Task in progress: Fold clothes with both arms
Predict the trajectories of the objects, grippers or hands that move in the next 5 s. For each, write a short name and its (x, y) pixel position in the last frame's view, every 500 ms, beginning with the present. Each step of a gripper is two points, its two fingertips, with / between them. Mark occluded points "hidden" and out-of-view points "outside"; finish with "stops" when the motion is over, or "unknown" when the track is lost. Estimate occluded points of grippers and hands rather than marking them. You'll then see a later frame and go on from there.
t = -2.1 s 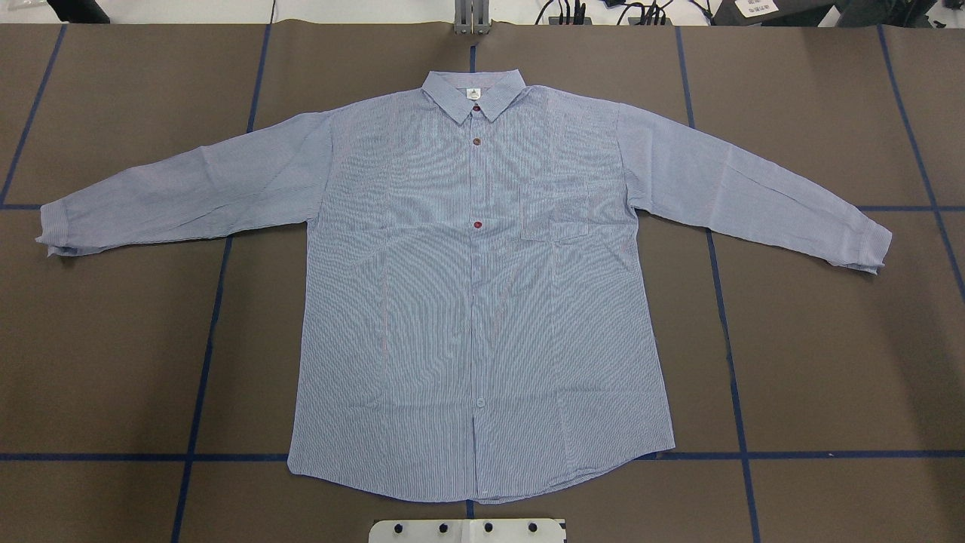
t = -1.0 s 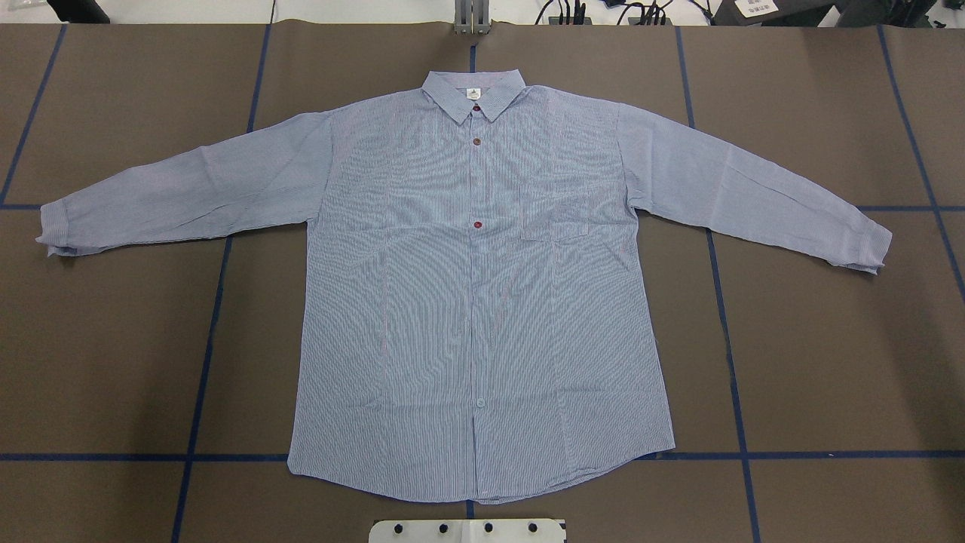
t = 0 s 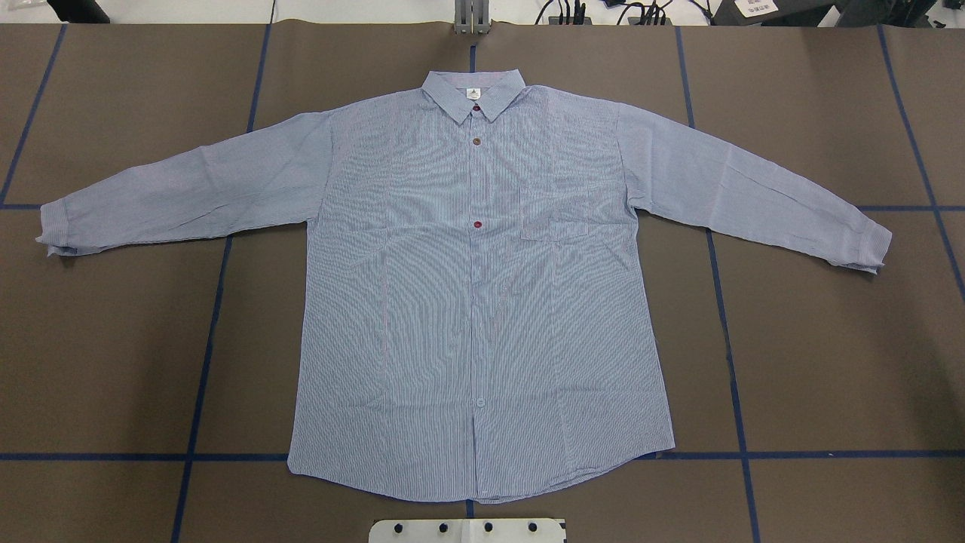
robot's right gripper: outside (934, 211)/outside (875, 242)/(922, 235) (858, 277)/(906, 262) (860, 280)/(900, 264) (857, 280)/(894, 264) (852, 276)/(884, 261) (867, 262)/(879, 257) (882, 245)/(882, 245) (866, 239)/(879, 236) (866, 246)/(900, 243)

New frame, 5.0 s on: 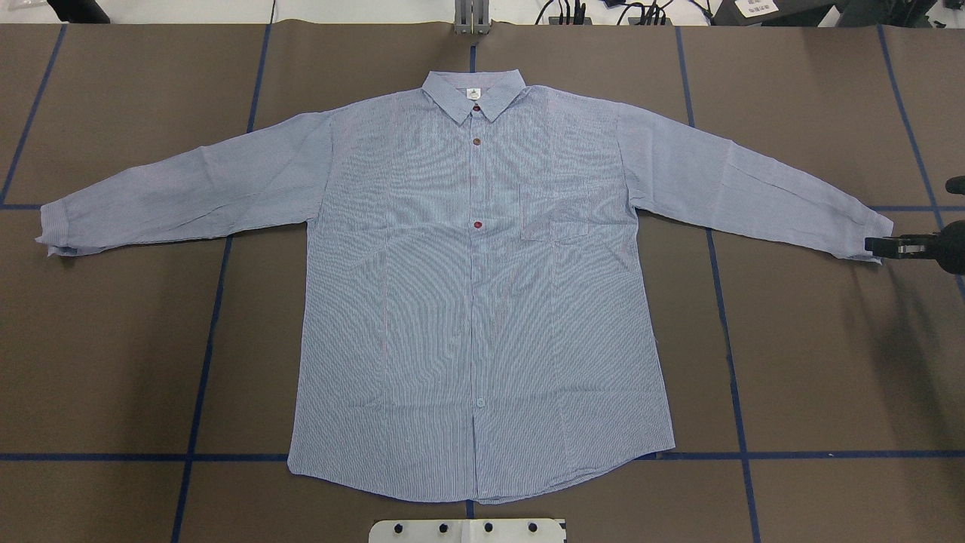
blue striped shirt: (473, 275) (473, 275) (473, 275) (473, 275) (473, 275) (473, 275) (473, 275) (473, 274) (468, 273) (456, 274) (445, 281)
robot's right gripper: (865, 245)/(900, 242) (873, 251)/(893, 247) (872, 255)/(892, 246) (865, 257)/(886, 247) (862, 260)/(889, 247) (864, 262)/(890, 251) (871, 258)/(878, 255) (874, 255)/(874, 255) (825, 201)/(826, 201) (648, 124)/(648, 124) (484, 96)/(485, 96)

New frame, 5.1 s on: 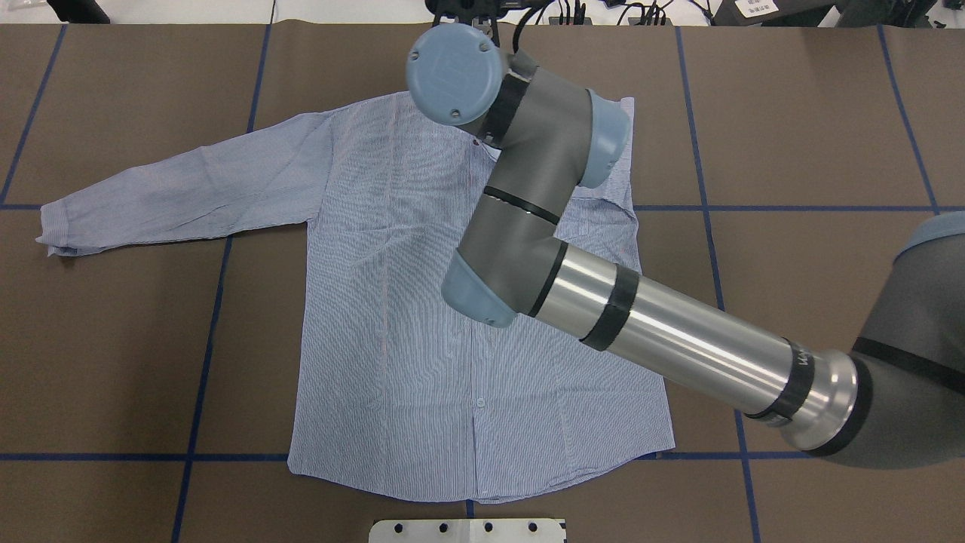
robot's left gripper: outside outside outside outside outside outside/(38, 163) (17, 202)/(70, 213) (39, 236)/(85, 247) (51, 242)/(80, 249) (69, 239)/(79, 242) (111, 217)/(114, 218)
robot's right gripper: (464, 98)/(465, 98) (386, 123)/(389, 124) (326, 112)/(376, 123) (457, 115)/(516, 118) (661, 157)/(721, 145) (802, 199)/(857, 182) (829, 211)/(882, 194) (826, 208)/(879, 191) stops

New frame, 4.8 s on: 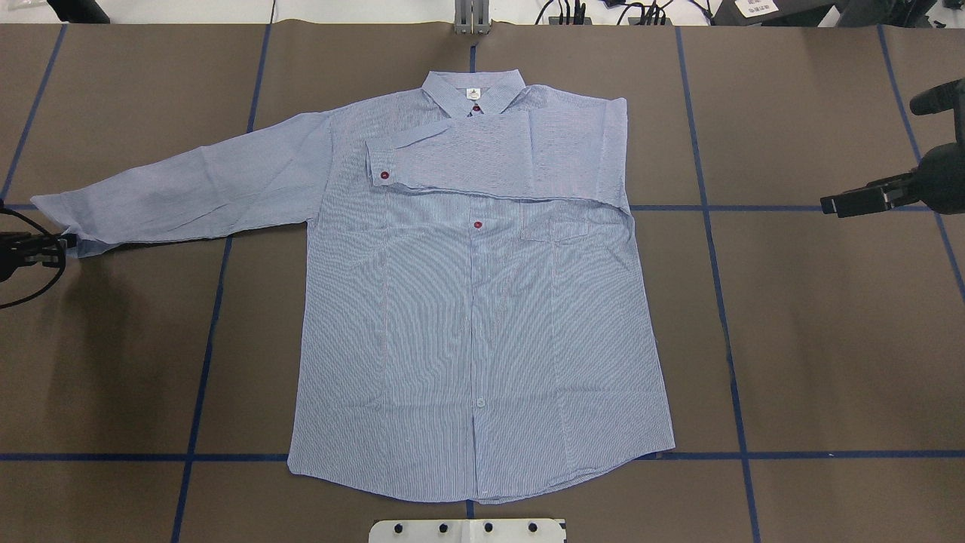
blue striped shirt: (442, 282) (452, 282) (464, 285) (474, 292) stops
robot's left gripper: (92, 231)/(94, 232) (178, 170)/(181, 170) (318, 115)/(321, 115) (433, 93)/(436, 93) (492, 112)/(495, 112) (534, 143)/(538, 143) (532, 160)/(580, 155) (475, 178)/(537, 174) (342, 222)/(406, 226) (298, 314)/(360, 316) (272, 437)/(335, 434)
robot's right gripper: (823, 205)/(876, 188) (823, 205)/(876, 188) (823, 206)/(876, 189) (821, 204)/(874, 187) (820, 203)/(873, 186) (820, 203)/(873, 187) (819, 204)/(872, 188) (781, 200)/(832, 197) (724, 263)/(775, 267) (678, 364)/(742, 370) (661, 395)/(726, 399)

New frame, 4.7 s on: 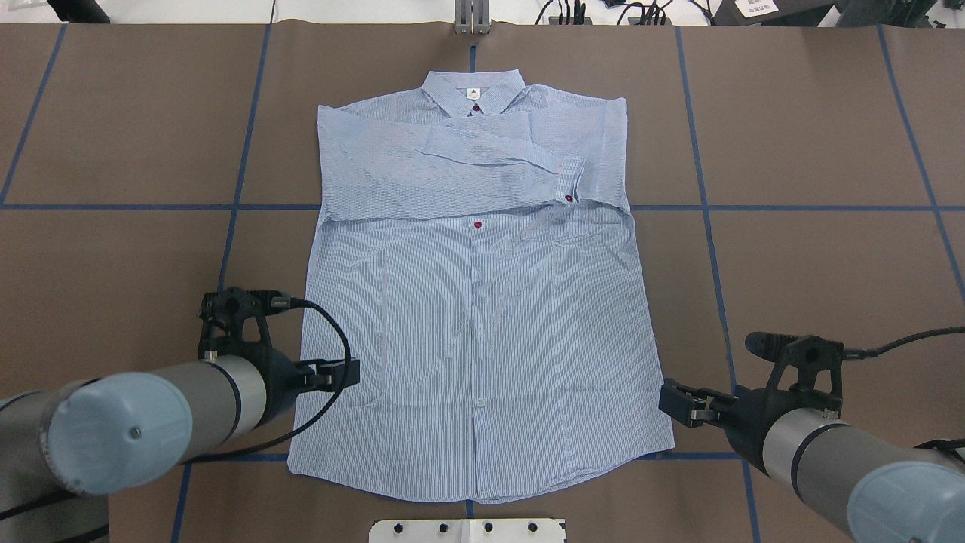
robot's left gripper: (290, 369)/(352, 369) (269, 450)/(330, 447) (280, 457)/(319, 455) (284, 465)/(318, 464) (286, 466)/(317, 464) (298, 468)/(310, 467) (307, 468)/(308, 468) stops
robot's right gripper: (667, 386)/(732, 391) (659, 395)/(724, 400) (657, 396)/(721, 400) (655, 396)/(720, 400) (655, 396)/(720, 400) (655, 396)/(720, 400) (650, 396)/(711, 401) (660, 398)/(716, 401) (676, 406)/(725, 411) (671, 428)/(702, 433) (662, 442)/(689, 446)

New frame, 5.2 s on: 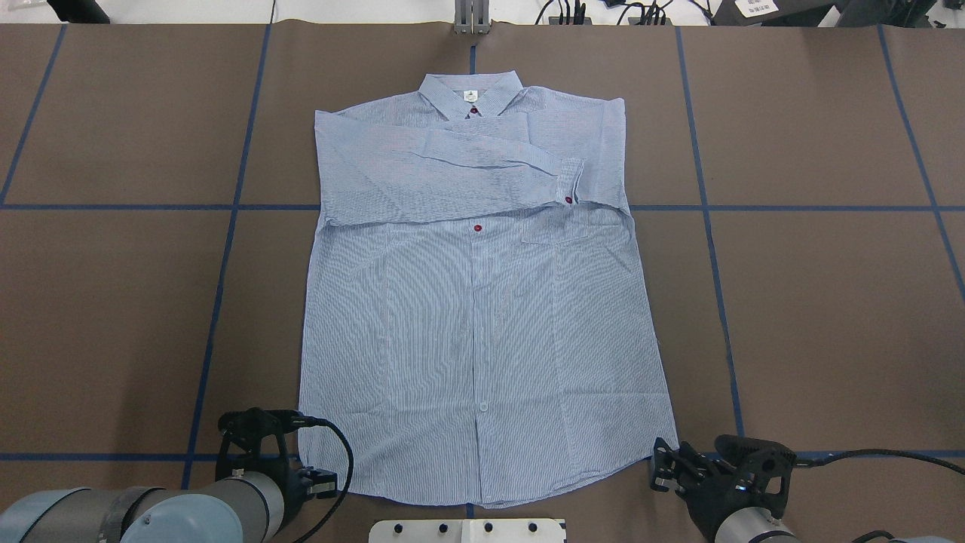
blue striped shirt: (478, 300) (478, 300) (478, 301) (480, 303) (484, 310) (488, 354) (488, 336) (487, 297) (486, 259) (479, 248) (473, 247)
robot's left gripper: (310, 474)/(311, 474) (310, 474)/(311, 474) (311, 474)/(313, 474) (318, 474)/(320, 474) (326, 474)/(327, 474) (257, 478)/(259, 479) (292, 307)/(293, 307) (309, 204)/(311, 204) (321, 177)/(323, 178) (312, 164)/(314, 165) (284, 152)/(320, 165)
robot's right gripper: (655, 443)/(681, 447) (659, 440)/(679, 443) (664, 438)/(678, 440) (662, 426)/(663, 426) (680, 404)/(682, 404) (743, 429)/(745, 430) (669, 311)/(670, 311) (652, 198)/(653, 198) (659, 129)/(660, 129) (620, 141)/(625, 142) (599, 153)/(644, 158)

